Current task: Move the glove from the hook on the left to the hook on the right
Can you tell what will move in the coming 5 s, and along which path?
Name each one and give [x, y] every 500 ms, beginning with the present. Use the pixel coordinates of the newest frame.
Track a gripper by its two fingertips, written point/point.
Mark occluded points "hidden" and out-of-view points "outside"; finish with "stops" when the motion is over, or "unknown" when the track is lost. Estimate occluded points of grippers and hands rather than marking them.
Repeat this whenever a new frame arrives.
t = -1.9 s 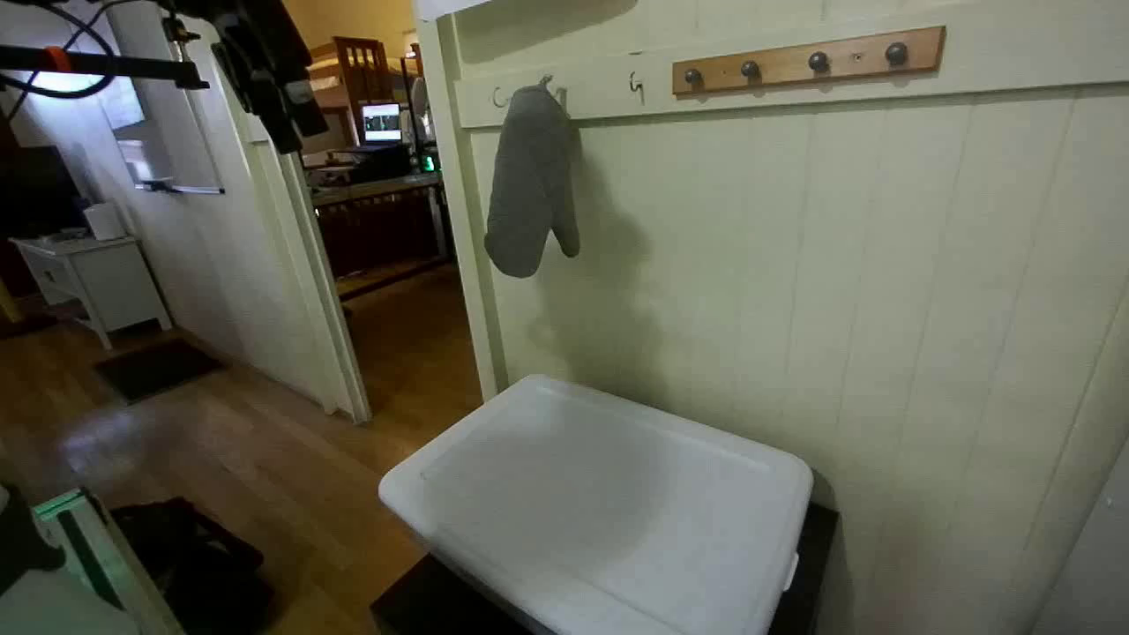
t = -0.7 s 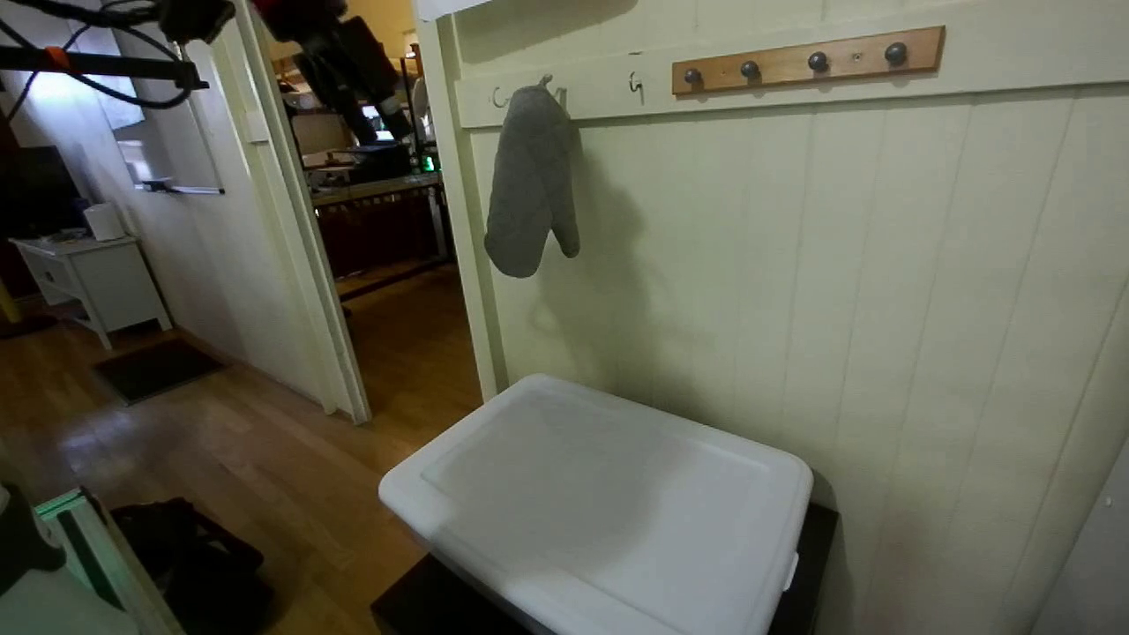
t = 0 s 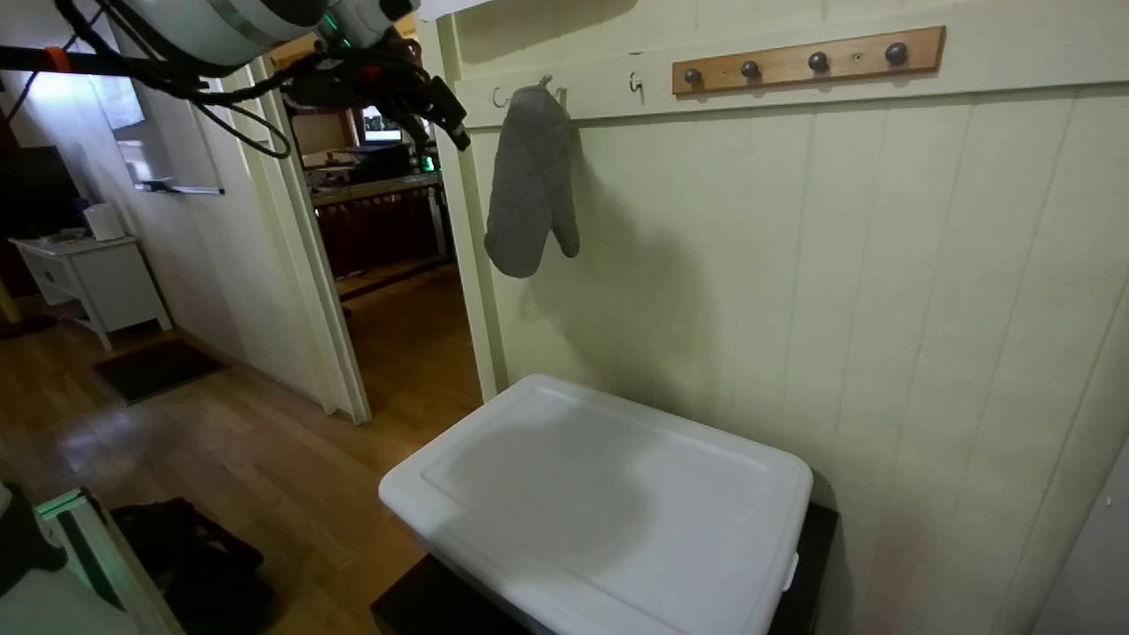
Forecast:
gray oven glove: [531, 180] [531, 180] [531, 180] [531, 180] [531, 180] [526, 180] [531, 171] [544, 159] [553, 148] [559, 145] [571, 155]
gripper: [466, 146]/[427, 143] [486, 148]/[448, 145] [494, 149]/[455, 150] [505, 142]/[464, 150] [526, 135]/[490, 148] [527, 177]/[508, 183] [534, 168]/[530, 169] [554, 150]/[550, 150] [566, 128]/[563, 127] [572, 122]/[569, 119] [589, 146]/[586, 143]

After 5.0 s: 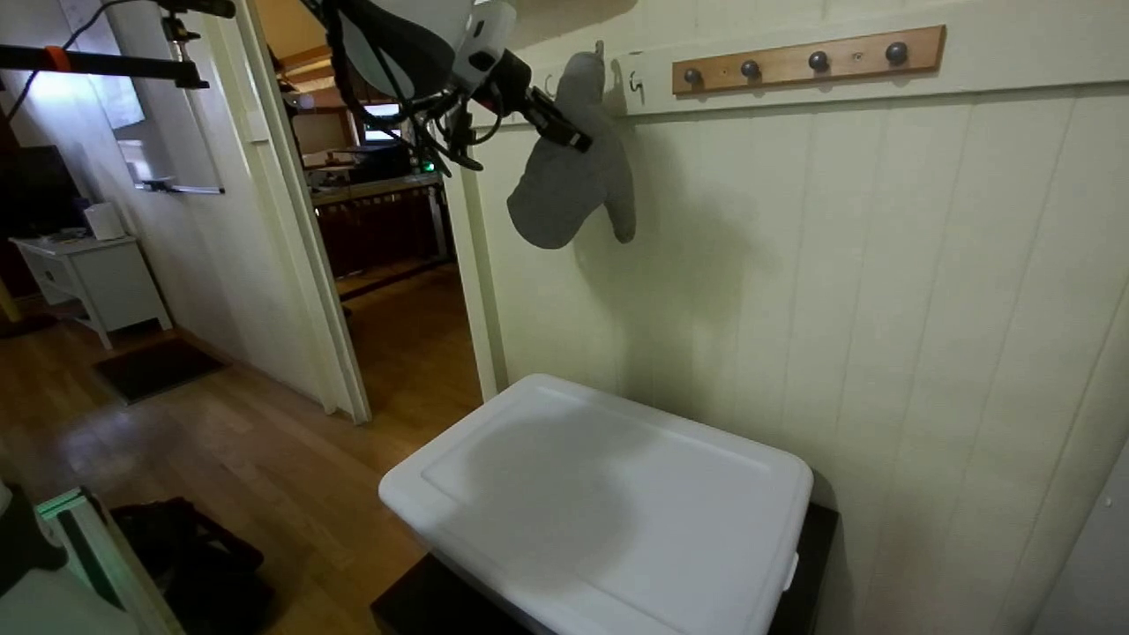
gray oven glove: [571, 155] [598, 160] [576, 167] [550, 174] [556, 152] [561, 145] [569, 141] [579, 143] [590, 149] stops
gripper: [589, 146]/[586, 143] [608, 155]/[605, 152] [583, 164]/[579, 163] [558, 167]/[553, 166] [570, 139]/[564, 139] [577, 129]/[571, 130] [586, 123]/[579, 125] [604, 126]/[597, 128] [612, 131]/[605, 133] [609, 143]/[601, 146] [610, 134]/[602, 136]

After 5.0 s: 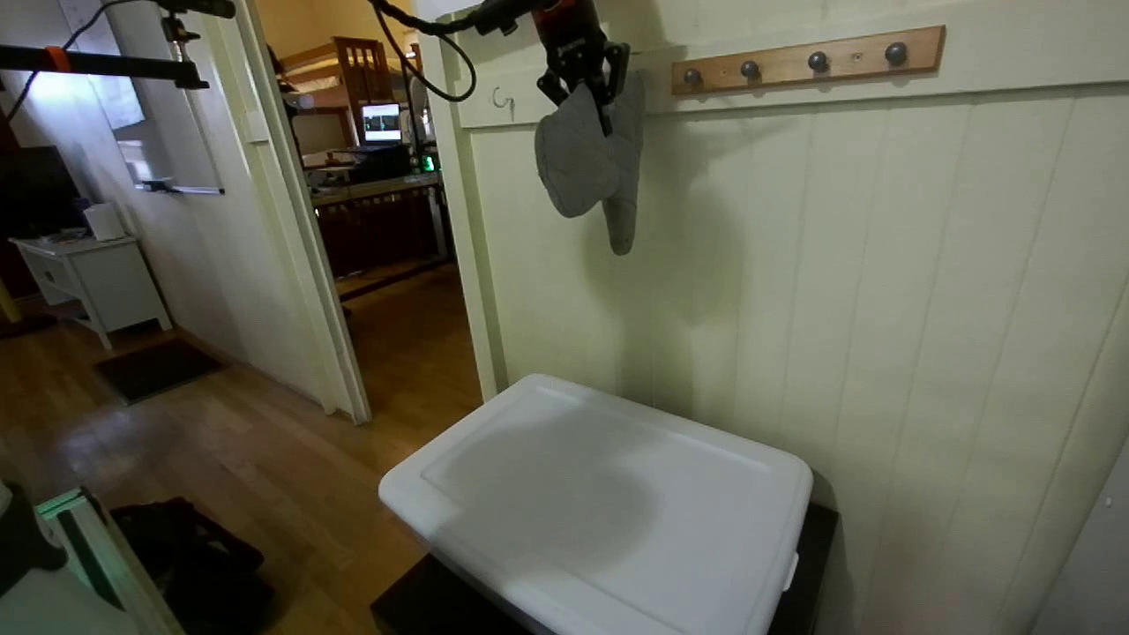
gripper: [610, 134]/[602, 136] [610, 115]/[603, 118] [610, 125]/[602, 128] [609, 142]/[601, 144] [608, 147]/[600, 150] [612, 127]/[604, 130] [615, 95]/[607, 99] [610, 111]/[602, 114] [609, 131]/[601, 134] [612, 132]/[603, 135] [618, 117]/[610, 120]

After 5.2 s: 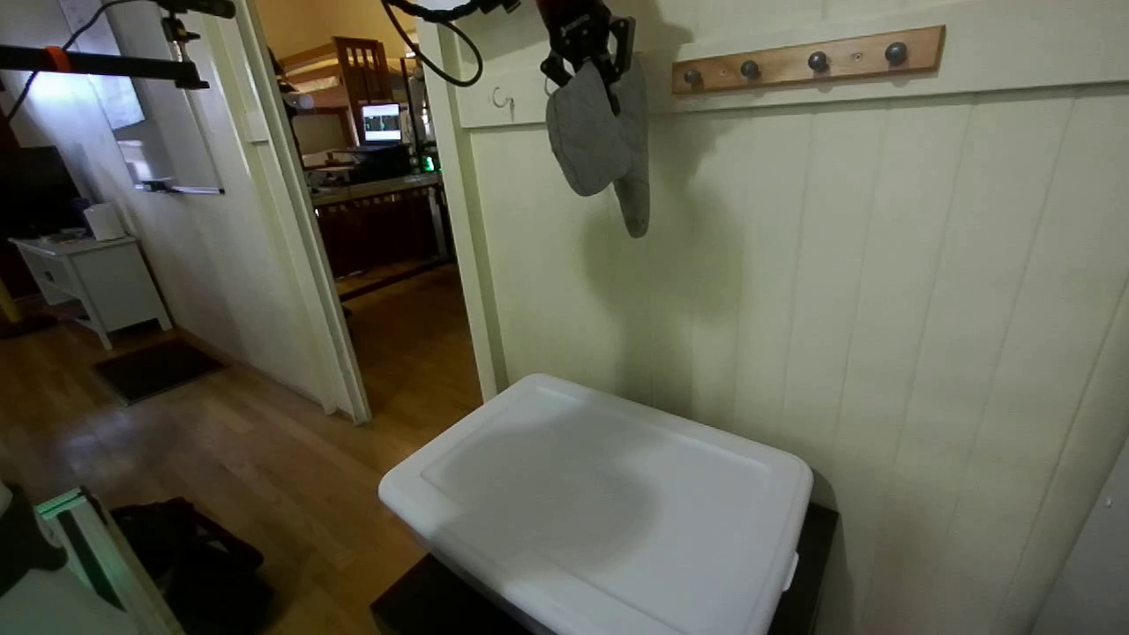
gray oven glove: [603, 132] [600, 149] [598, 157] [601, 136] [595, 131] [586, 147] [583, 144] [588, 142] [595, 141] [598, 149] [601, 150]
gripper: [619, 114]/[611, 118] [617, 133]/[609, 136] [614, 142]/[606, 145] [618, 118]/[610, 121] [611, 106]/[603, 110] [603, 130]/[595, 134] [599, 126]/[592, 130] [606, 119]/[598, 123] [611, 124]/[604, 127] [612, 137]/[605, 141] [617, 133]/[610, 137]

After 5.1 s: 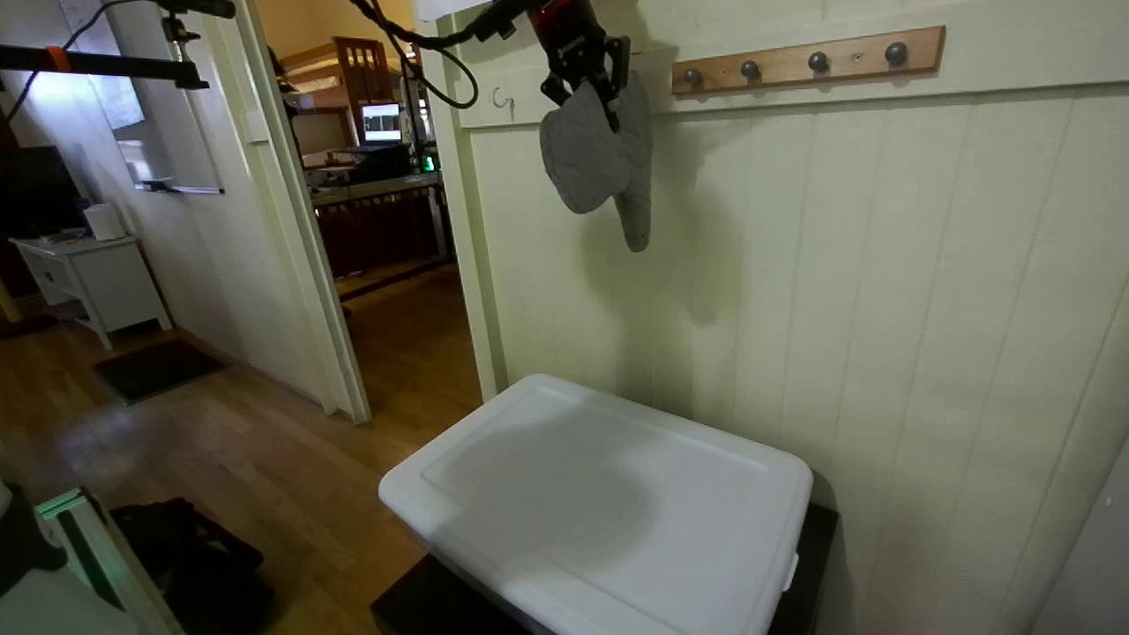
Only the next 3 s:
gray oven glove: [602, 150] [603, 153] [607, 176] [633, 209] [645, 211] stops
gripper: [618, 130]/[611, 134] [621, 131]/[614, 135] [621, 156]/[613, 159] [624, 159]/[590, 173] [601, 177]/[557, 189] [585, 193]/[544, 197] [569, 217]/[530, 214]

